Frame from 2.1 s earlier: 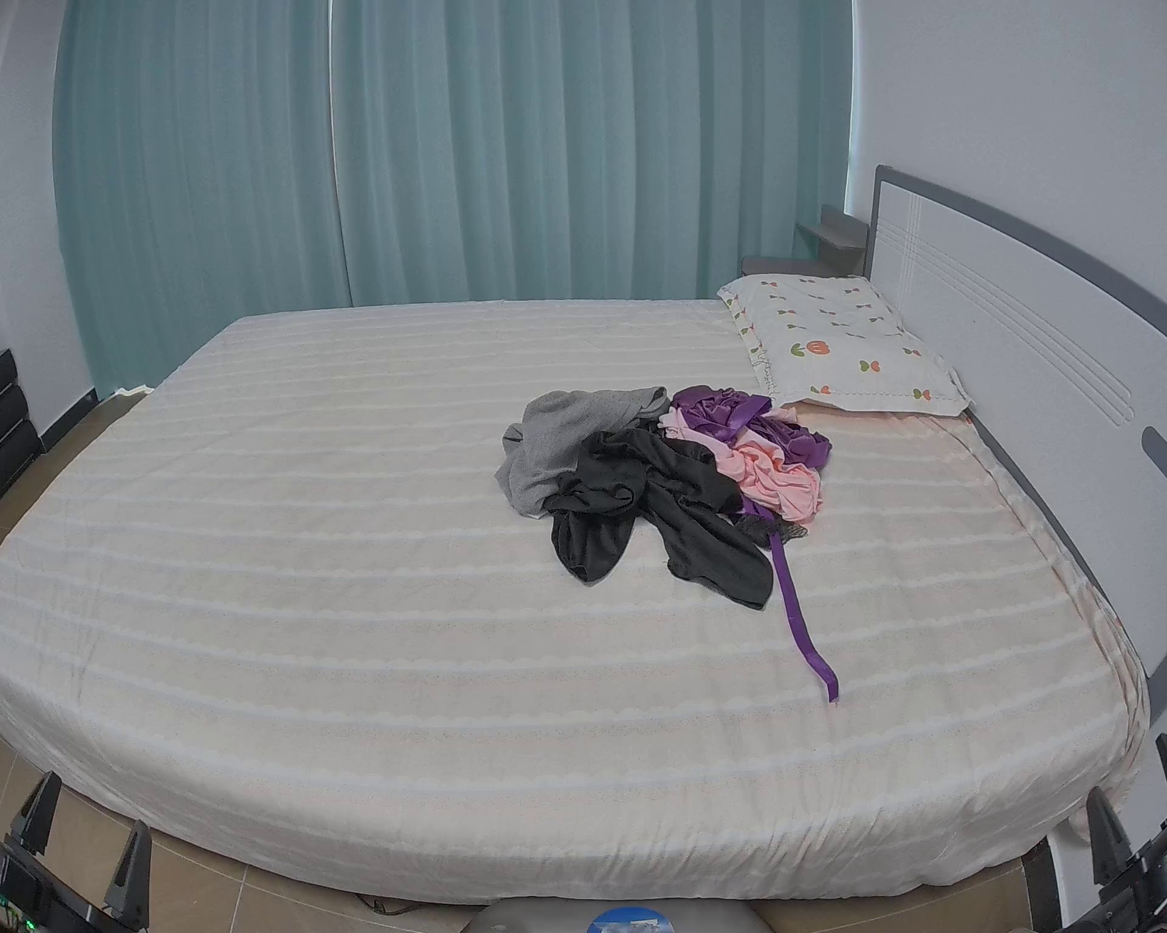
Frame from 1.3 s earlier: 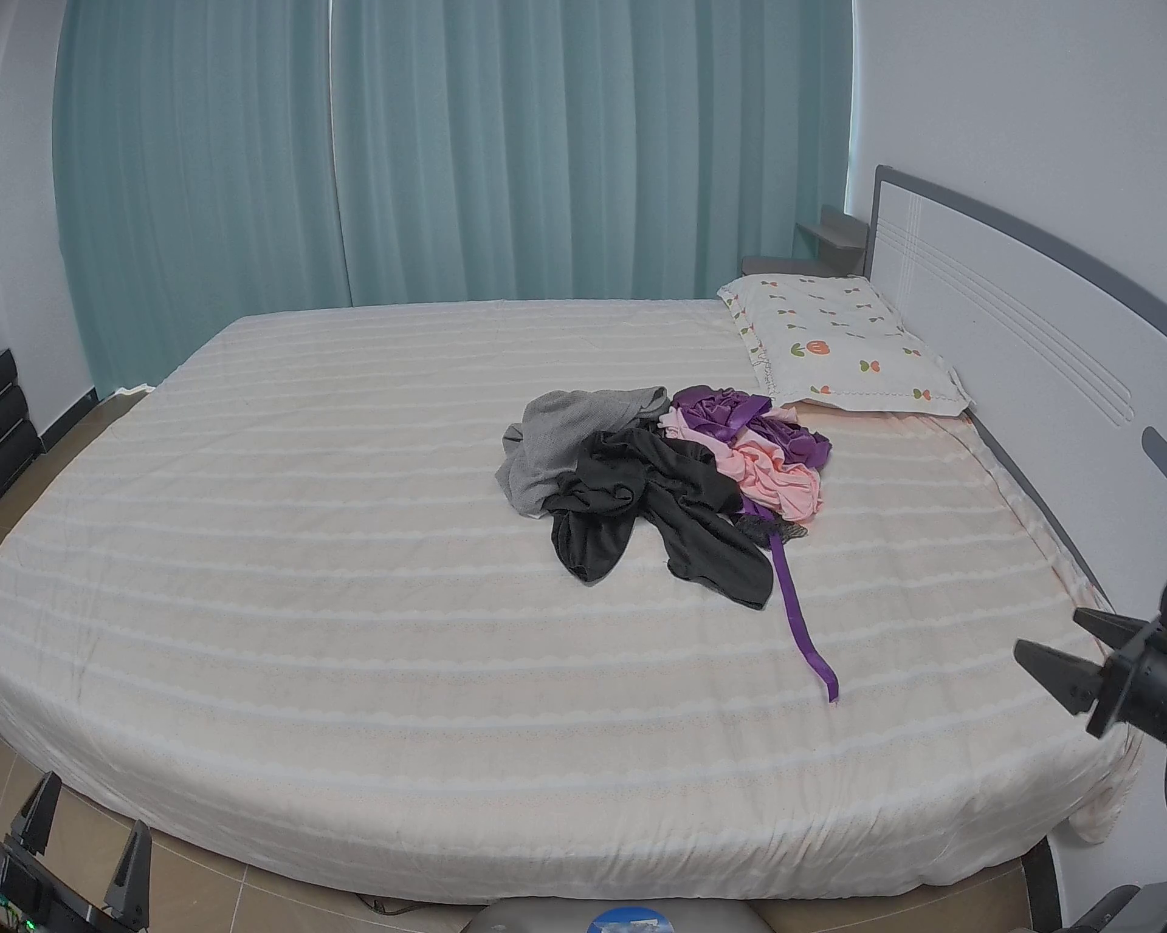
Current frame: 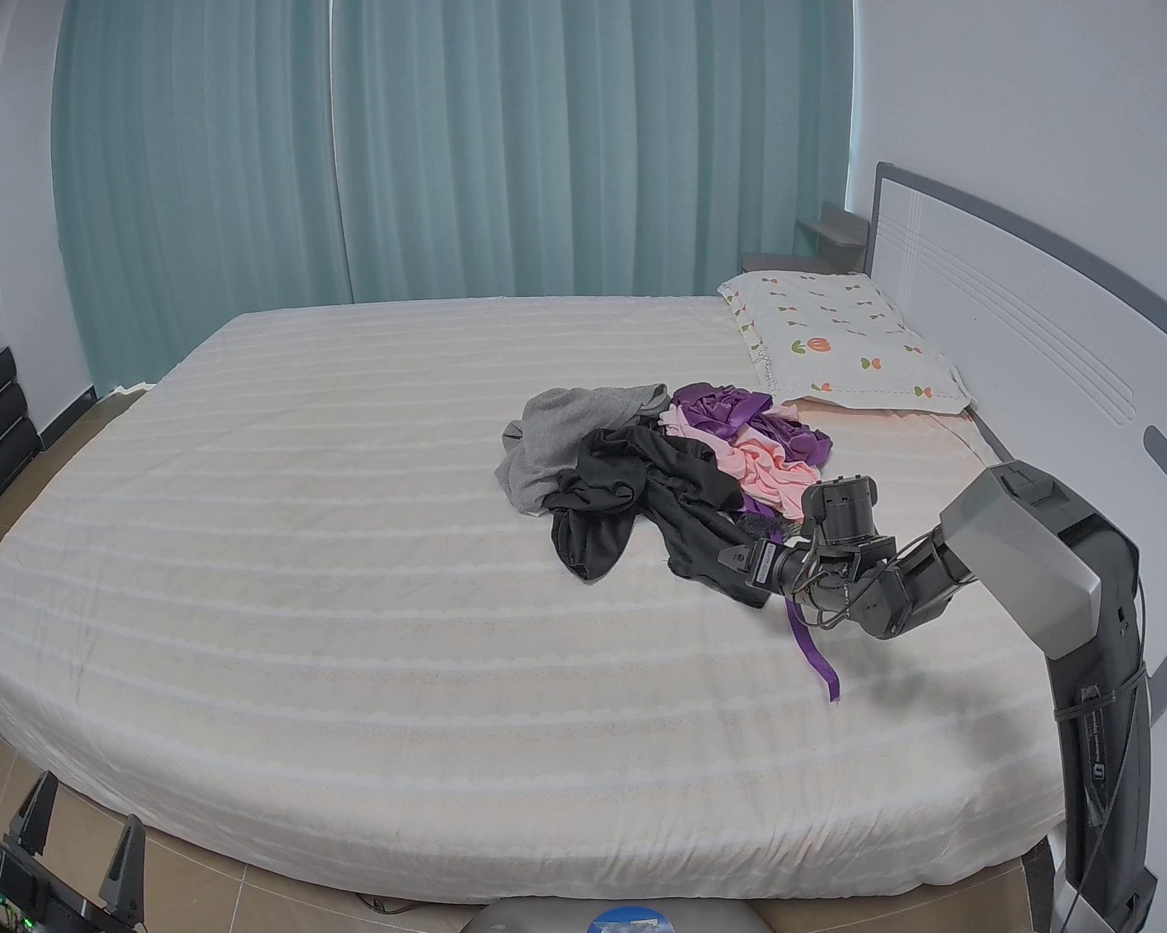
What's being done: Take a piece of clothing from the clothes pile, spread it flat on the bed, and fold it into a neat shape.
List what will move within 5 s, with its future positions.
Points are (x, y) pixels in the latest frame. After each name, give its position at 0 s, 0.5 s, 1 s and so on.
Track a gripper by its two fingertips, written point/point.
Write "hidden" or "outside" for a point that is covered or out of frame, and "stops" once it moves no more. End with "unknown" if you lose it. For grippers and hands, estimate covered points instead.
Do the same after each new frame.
black shirt: (656, 508) (656, 508) (656, 508) (659, 511) (664, 517) (669, 523) (686, 552) (724, 579) (724, 563) (724, 550) (722, 547)
robot's left gripper: (56, 777)/(137, 819) (56, 777)/(137, 820) (56, 777)/(137, 820) (56, 777)/(137, 820) (56, 777)/(137, 820) (57, 777)/(138, 820) (57, 772)/(139, 821) (71, 687)/(151, 765) (261, 708)/(341, 771) (415, 706)/(505, 734) (513, 704)/(605, 721)
robot's right gripper: (726, 561)/(788, 582) (715, 569)/(777, 589) (710, 571)/(770, 596) (728, 581)/(731, 582) (730, 593)/(734, 595) (751, 602)/(754, 605) (784, 495)/(786, 498) (831, 438)/(833, 441) (821, 389)/(822, 393) (796, 366)/(798, 370) (794, 361)/(796, 364)

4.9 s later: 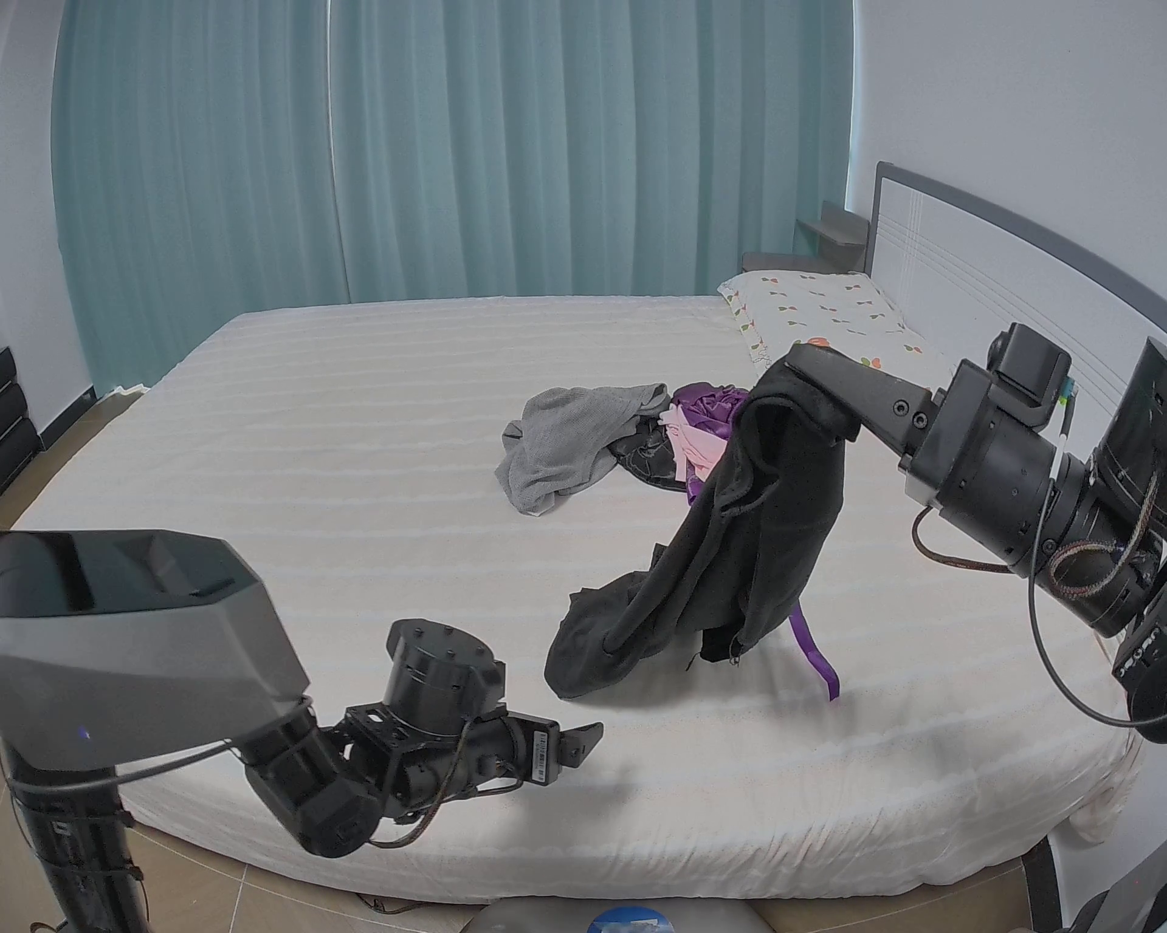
black shirt: (722, 547) (724, 549) (715, 547) (685, 554) (656, 562) (658, 581) (667, 592) (667, 592) (667, 589) (667, 583) (656, 564)
robot's left gripper: (501, 708)/(593, 727) (559, 674)/(607, 676) (516, 599)/(521, 598) (399, 504)/(404, 502) (395, 549)/(400, 547) (421, 579)/(484, 556) (430, 585)/(507, 559) (516, 660)/(607, 652) (532, 675)/(621, 673) (516, 666)/(602, 659) (489, 670)/(540, 664)
robot's right gripper: (794, 361)/(796, 364) (798, 361)/(800, 364) (831, 350)/(833, 353) (856, 319)/(858, 323) (853, 340)/(855, 344) (830, 361)/(832, 365) (822, 369)/(825, 373) (822, 369)/(825, 373) (826, 358)/(828, 361) (826, 344)/(829, 348) (833, 345)/(836, 349)

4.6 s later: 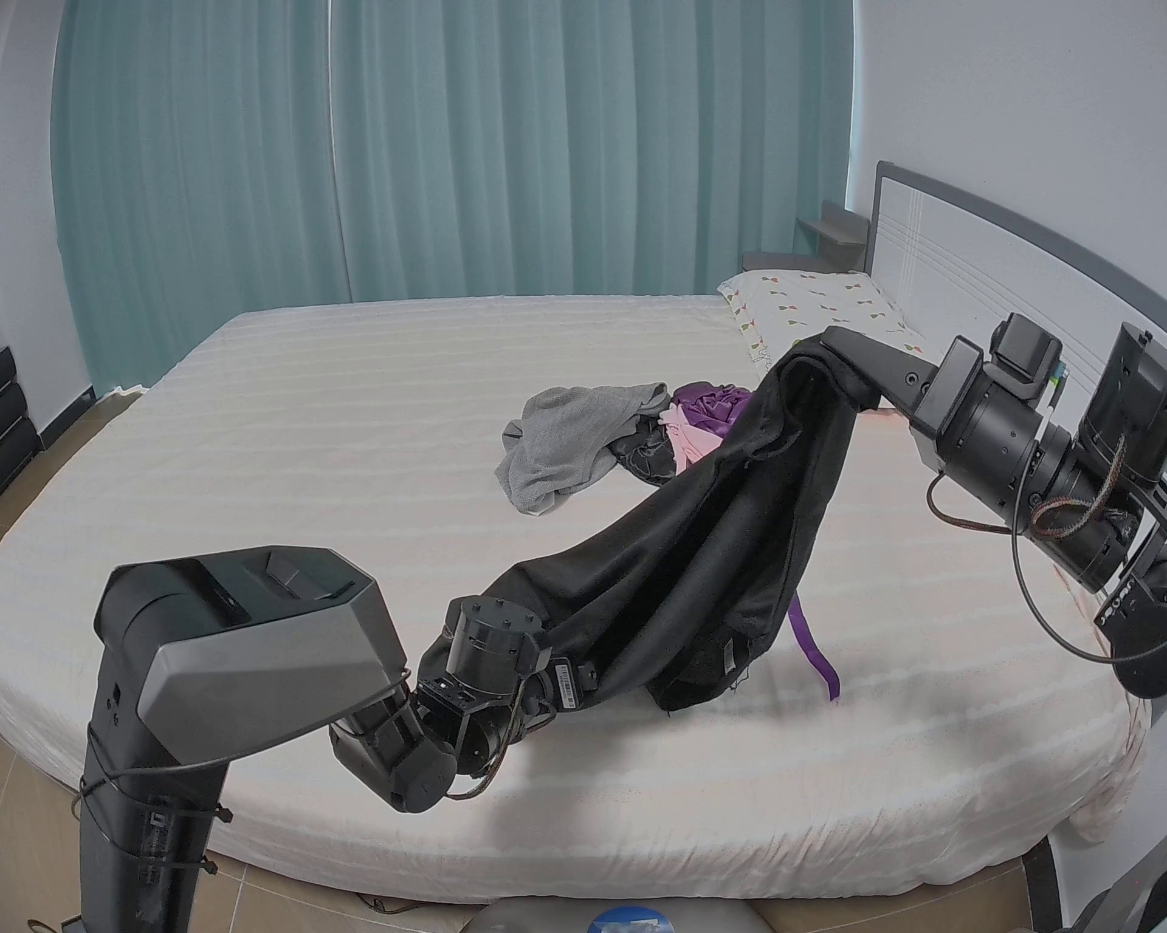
black shirt: (667, 581) (653, 560) (639, 538) (628, 541) (631, 631) (631, 675) (629, 669) (633, 664) (652, 663) (678, 664) (695, 666)
robot's left gripper: (507, 663)/(593, 655) (500, 667)/(519, 665) (460, 595)/(466, 594) (403, 432)/(408, 426) (447, 559)/(452, 554) (464, 645)/(469, 641) (467, 663)/(472, 660) (466, 655)/(472, 651) (464, 651)/(469, 648) stops
robot's right gripper: (828, 342)/(830, 346) (833, 348)/(836, 351) (837, 358)/(839, 361) (853, 293)/(855, 297) (811, 452)/(814, 455) (784, 554)/(787, 556) (779, 571)/(782, 574) (781, 568)/(783, 571) (783, 568)/(785, 571) (786, 564)/(789, 567) (788, 559)/(791, 561)

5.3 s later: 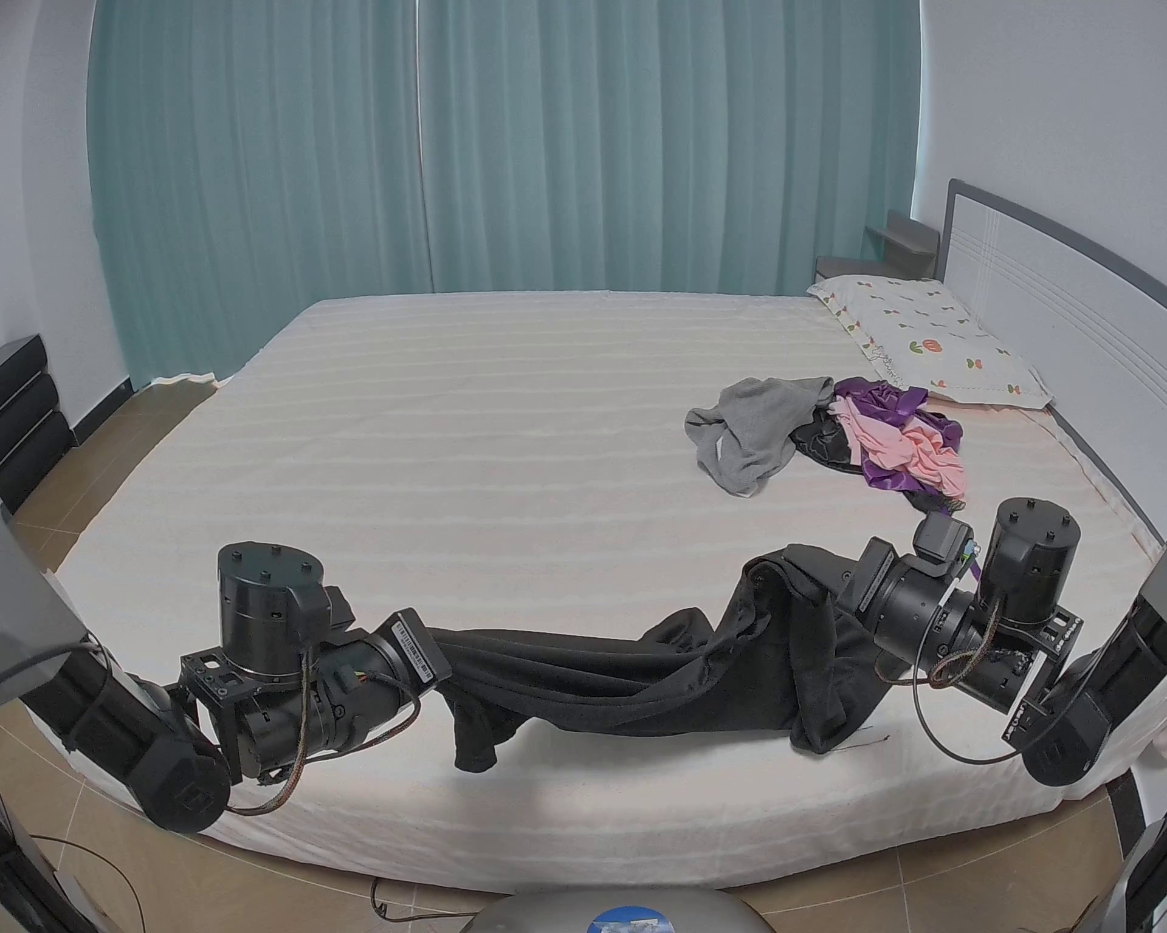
black shirt: (697, 667) (700, 671) (702, 678) (685, 685) (669, 657) (665, 553) (666, 537) (662, 573) (655, 614) (649, 652) (645, 679)
robot's left gripper: (456, 648)/(461, 644) (454, 645)/(459, 641) (444, 646)/(449, 642) (426, 665)/(431, 662) (379, 642)/(383, 638) (340, 460)/(345, 454) (389, 416)/(394, 411) (413, 433)/(418, 428) (432, 456)/(437, 452) (454, 510)/(458, 506) (455, 591)/(501, 548)
robot's right gripper: (790, 556)/(792, 559) (792, 552)/(794, 555) (801, 555)/(804, 557) (829, 576)/(832, 578) (929, 509)/(930, 512) (1047, 301)/(1047, 307) (945, 276)/(946, 281) (885, 304)/(887, 308) (854, 331)/(856, 335) (810, 417)/(813, 419) (771, 509)/(794, 525)

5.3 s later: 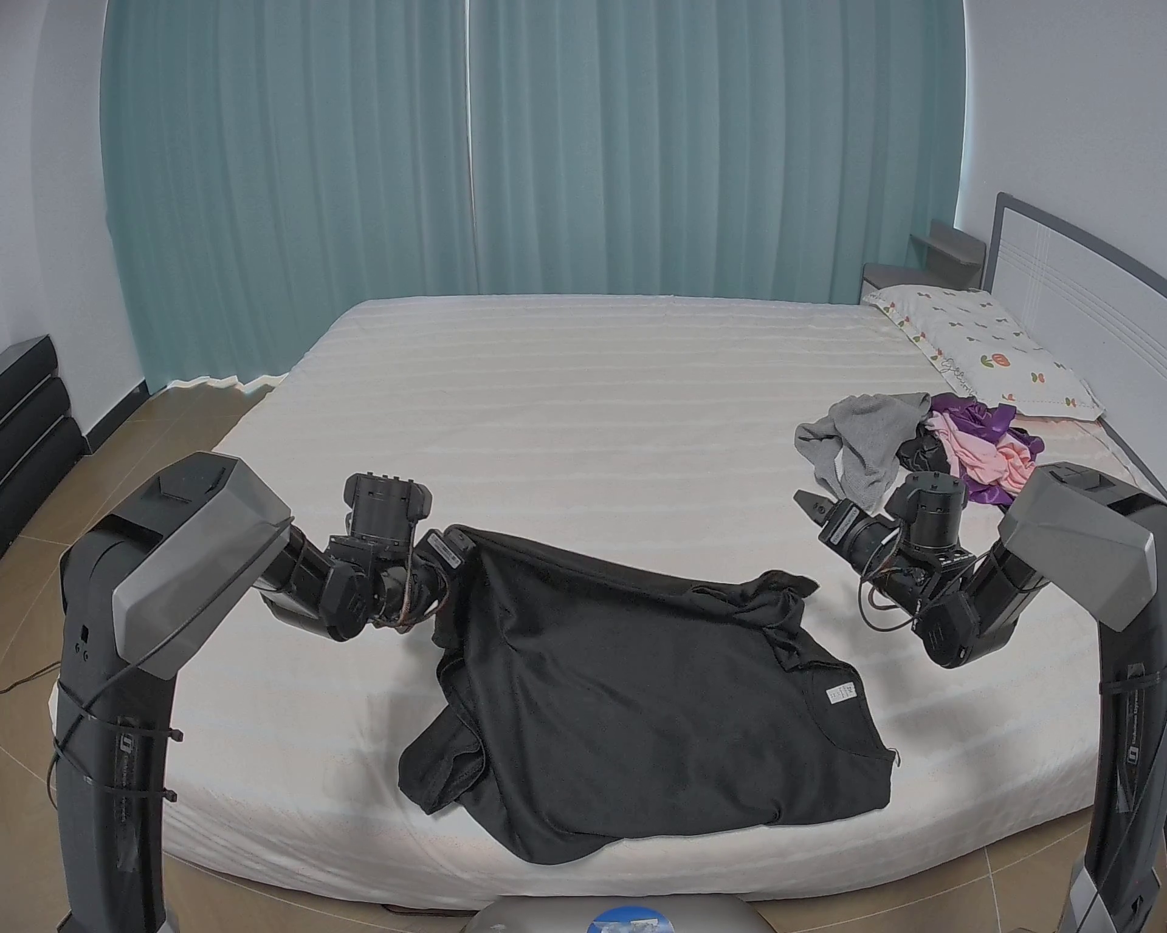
robot's left gripper: (425, 605)/(475, 549) (418, 642)/(469, 586) (406, 657)/(458, 594) (378, 644)/(420, 573) (375, 673)/(412, 601) (375, 687)/(412, 616) stops
robot's right gripper: (800, 501)/(848, 540) (809, 522)/(854, 563) (800, 557)/(845, 598) (790, 568)/(836, 608) (769, 575)/(818, 611) (782, 587)/(785, 589) (790, 505)/(793, 508) (796, 453)/(799, 456) (791, 493)/(835, 530) (797, 560)/(847, 585) (820, 580)/(823, 581)

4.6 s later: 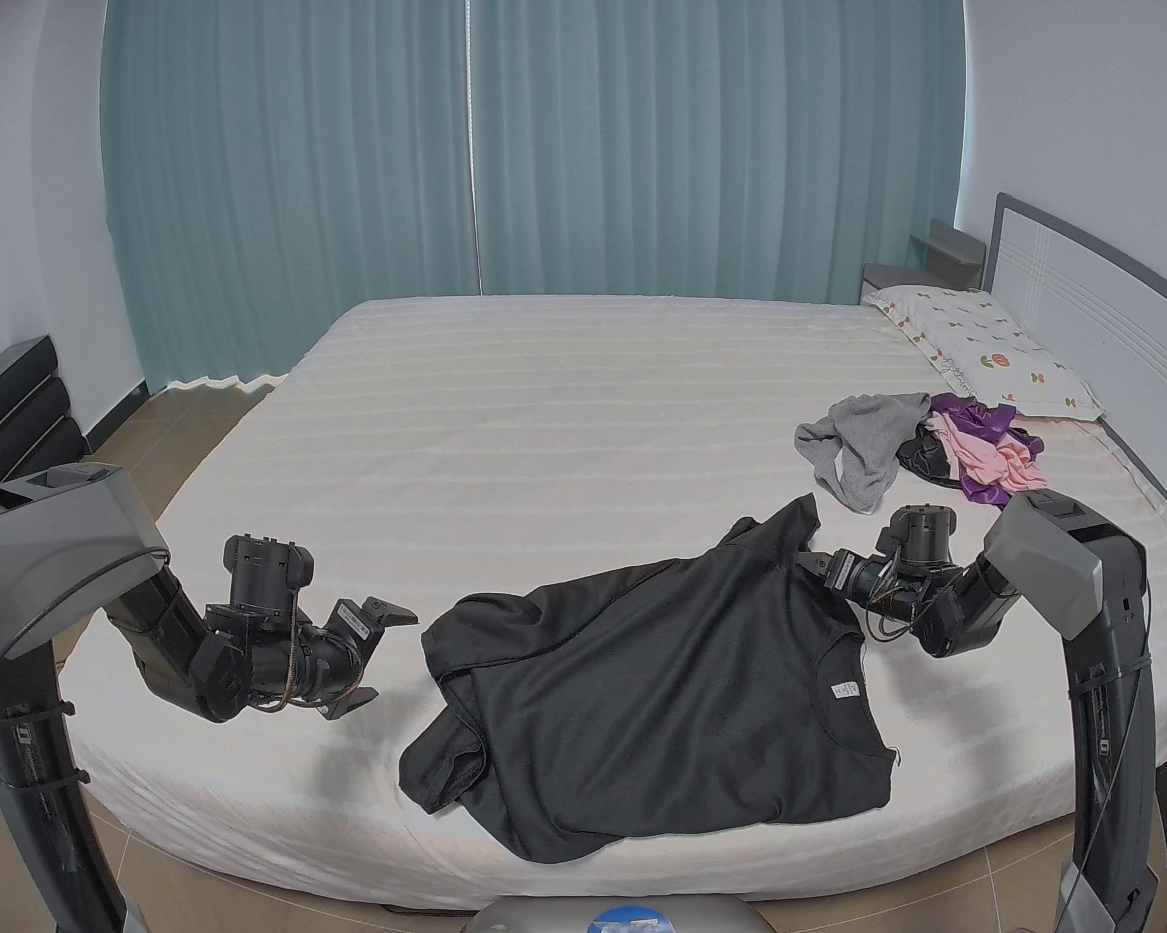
black shirt: (662, 691) (662, 691) (664, 671) (660, 667) (658, 665) (658, 665) (658, 665) (653, 661) (641, 652) (629, 643) (629, 647)
robot's left gripper: (376, 692)/(414, 621) (376, 692)/(415, 622) (377, 690)/(416, 620) (378, 691)/(417, 622) (382, 684)/(421, 615) (408, 660)/(459, 604) (449, 643)/(496, 601) (447, 552)/(451, 549) (412, 453)/(415, 450) (400, 493)/(424, 460) (369, 557)/(407, 503)
robot's right gripper: (800, 562)/(850, 585) (823, 568)/(826, 569) (842, 500)/(845, 502) (839, 494)/(849, 500) (827, 527)/(874, 558) (857, 562)/(897, 604) (875, 571)/(905, 621) (873, 582)/(903, 632) (867, 585)/(897, 634) (863, 597)/(893, 645) (867, 604)/(897, 651)

